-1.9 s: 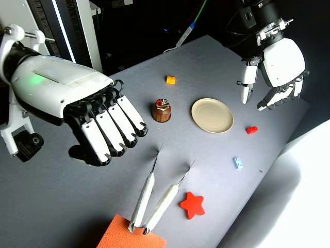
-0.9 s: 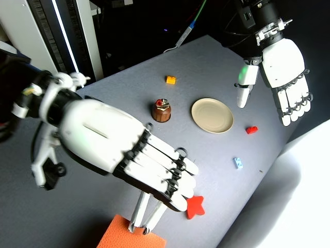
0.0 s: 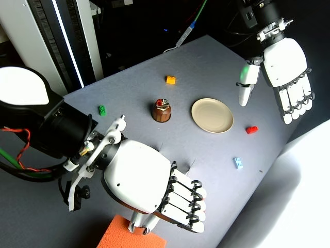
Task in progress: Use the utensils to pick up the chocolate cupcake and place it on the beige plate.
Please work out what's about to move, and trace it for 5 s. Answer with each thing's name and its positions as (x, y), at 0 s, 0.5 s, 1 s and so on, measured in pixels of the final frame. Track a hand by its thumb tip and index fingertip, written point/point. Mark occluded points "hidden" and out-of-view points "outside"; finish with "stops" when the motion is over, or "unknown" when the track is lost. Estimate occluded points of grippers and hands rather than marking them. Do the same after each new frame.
left robot hand: (154, 171)/(205, 193) (156, 169)/(207, 185) (146, 163)/(198, 182) (148, 168)/(203, 187) (151, 173)/(208, 191) (153, 175)/(210, 195) (155, 177)/(211, 200) (157, 178)/(212, 204) (155, 179)/(208, 205) (152, 180)/(203, 203) (146, 186)/(196, 206)
right robot hand: (243, 105)/(288, 123) (242, 105)/(289, 123) (241, 105)/(289, 123) (241, 103)/(287, 122) (240, 101)/(285, 120) (239, 100)/(284, 119) (239, 100)/(283, 118) stops

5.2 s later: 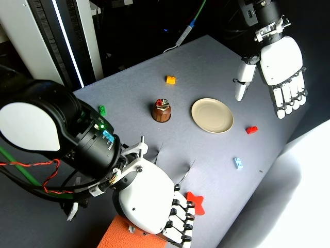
white-handled metal tongs: (156, 197) (158, 198) (159, 198) (160, 197) (160, 197) (158, 196) (157, 195) (158, 193) (159, 191) (160, 188) (160, 181)
orange textured block: (129, 238) (130, 239) (130, 238) (130, 238) (128, 238) (124, 238) (121, 239) (122, 240) stops
left robot hand: (143, 190)/(193, 210) (145, 191)/(195, 208) (147, 190)/(194, 205) (148, 190)/(194, 203) (149, 189)/(189, 200) (148, 188)/(181, 198) (148, 186)/(176, 195) (148, 184)/(177, 192) (148, 182)/(178, 190) (148, 179)/(177, 186) (148, 171)/(177, 179)

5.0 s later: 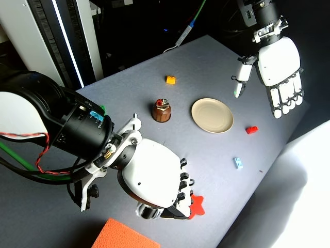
white-handled metal tongs: (160, 181) (161, 160) (163, 139) (163, 120) (158, 106) (161, 112) (159, 119) (159, 122) stops
left robot hand: (148, 171)/(177, 179) (149, 151)/(179, 158) (151, 131)/(181, 137) (151, 112)/(181, 117) (145, 101)/(175, 104) (147, 108)/(178, 109) (146, 114)/(175, 115) (146, 118)/(174, 119) stops

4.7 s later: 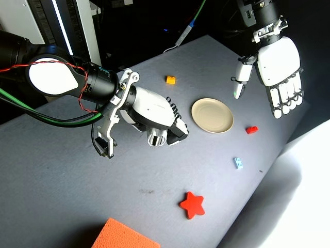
white-handled metal tongs: (159, 121) (159, 122) (158, 123) (168, 126) (185, 128) (213, 127) (227, 118) (225, 126) (220, 127) (218, 130) (218, 132)
left robot hand: (146, 118)/(174, 118) (147, 120)/(172, 119) (149, 121)/(168, 120) (158, 124)/(177, 123) (176, 126)/(195, 124) (203, 126)/(224, 122) (216, 118)/(237, 113) (214, 126)/(235, 120) (210, 126)/(230, 121) (208, 129)/(228, 123) (208, 131)/(229, 125)
right robot hand: (236, 98)/(278, 117) (235, 98)/(276, 118) (235, 98)/(276, 118) (235, 98)/(277, 118) (235, 98)/(276, 119) (234, 99)/(275, 121) stops

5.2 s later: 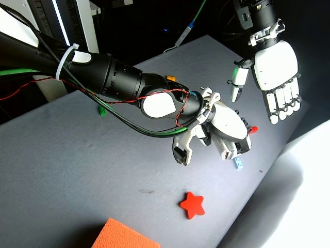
white-handled metal tongs: (219, 132) (219, 132) (222, 134) (223, 140) (199, 140) (177, 140) (168, 142) (161, 146) (157, 147) (152, 148) (150, 149)
left robot hand: (208, 131)/(230, 126) (208, 131)/(230, 126) (210, 134)/(237, 129) (209, 139)/(242, 134) (185, 137)/(216, 135) (164, 136)/(193, 137) (155, 137)/(184, 139) (149, 139)/(178, 143) (149, 133)/(186, 136) (149, 128)/(194, 128) (150, 124)/(199, 124)

